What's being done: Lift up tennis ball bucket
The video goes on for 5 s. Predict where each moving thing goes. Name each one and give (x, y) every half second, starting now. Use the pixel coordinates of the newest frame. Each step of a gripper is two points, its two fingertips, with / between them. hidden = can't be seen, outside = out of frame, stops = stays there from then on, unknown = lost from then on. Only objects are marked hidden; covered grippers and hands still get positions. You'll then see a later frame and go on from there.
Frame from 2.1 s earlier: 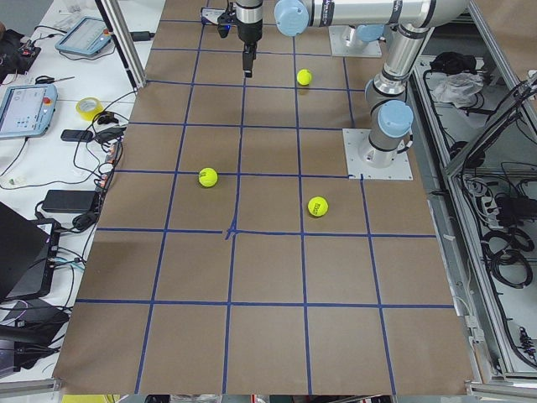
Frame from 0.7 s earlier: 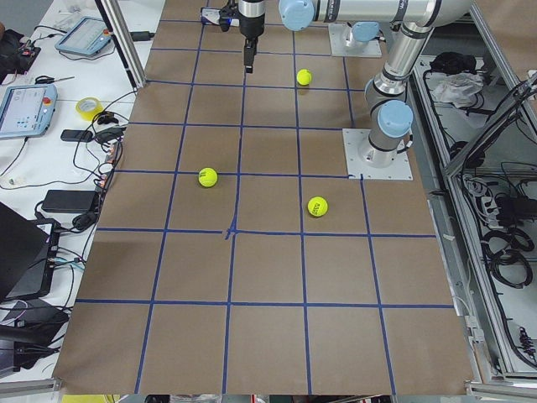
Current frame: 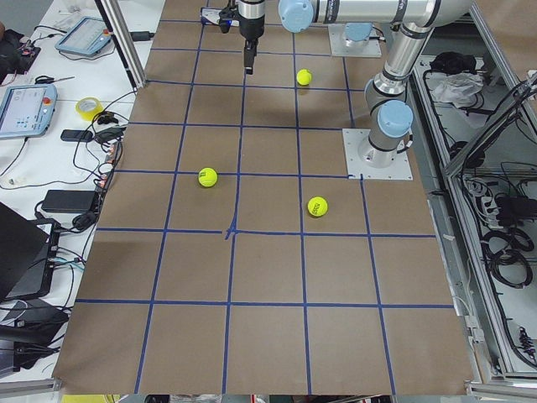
white and blue tennis ball can: (217, 17) (217, 17) (217, 17) (217, 17) (217, 17) (217, 17) (217, 17) (216, 16) (215, 15) (217, 23) (222, 40)
robot's right gripper: outside (217, 9)/outside (217, 15)/(221, 5) (217, 19)/(221, 9) (218, 23)/(222, 14) (219, 26)/(222, 17) (219, 27)/(223, 18) (220, 27)/(223, 19) (220, 25)/(221, 18) (220, 28)/(218, 20) (231, 42)/(224, 35)

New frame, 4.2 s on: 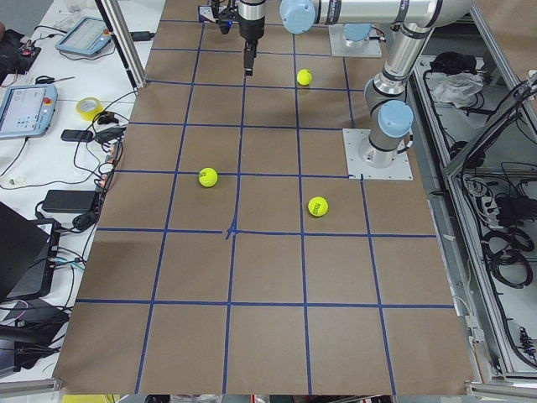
white and blue tennis ball can: (215, 14) (220, 32) (225, 49) (230, 66) (235, 76) (239, 85) (244, 95) (243, 96) (241, 97) (238, 97) (232, 95)
robot's left gripper: (249, 77)/(253, 60) (249, 77)/(252, 60) (247, 84)/(248, 67) (247, 87)/(248, 69) stops
robot's right gripper: (219, 25)/(220, 17) (225, 36)/(221, 28) (235, 50)/(225, 43) (243, 72)/(228, 68) (248, 87)/(231, 87) (253, 96)/(237, 96) (254, 98)/(237, 98) (254, 99)/(237, 98) (255, 98)/(236, 97) (254, 86)/(234, 84) (249, 52)/(230, 48)

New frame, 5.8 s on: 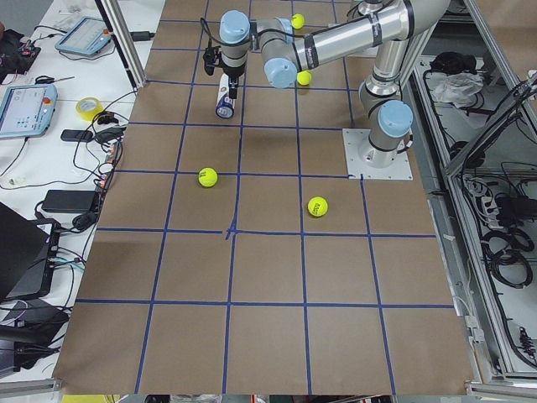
white and blue tennis ball can: (227, 95) (227, 95) (227, 95) (227, 95) (227, 95) (226, 94) (226, 93) (219, 89) (210, 84) (207, 85) (208, 87)
robot's left gripper: (233, 98)/(234, 77) (219, 101)/(220, 79) (218, 111)/(218, 89) (221, 112)/(219, 91) (223, 111)/(220, 90) (226, 110)/(221, 90) (225, 103)/(223, 97) (216, 91)/(216, 91) (204, 73)/(204, 73) stops
robot's right gripper: (255, 1)/outside outside outside outside outside outside outside stops

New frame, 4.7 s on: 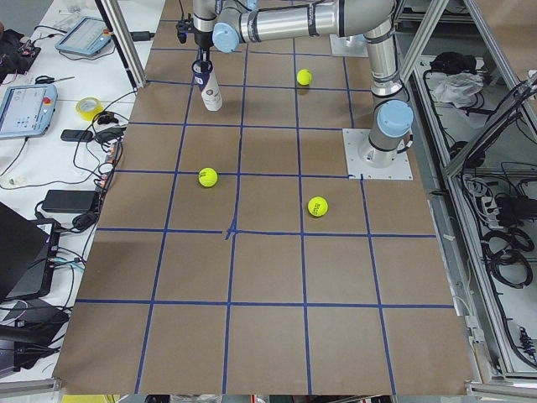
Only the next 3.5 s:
robot's left gripper: (205, 72)/(205, 72) (203, 74)/(203, 74) (206, 78)/(206, 75) (209, 75)/(209, 60) (211, 64)/(211, 48) (214, 62)/(214, 46) (223, 70)/(225, 53) (235, 77)/(236, 60)

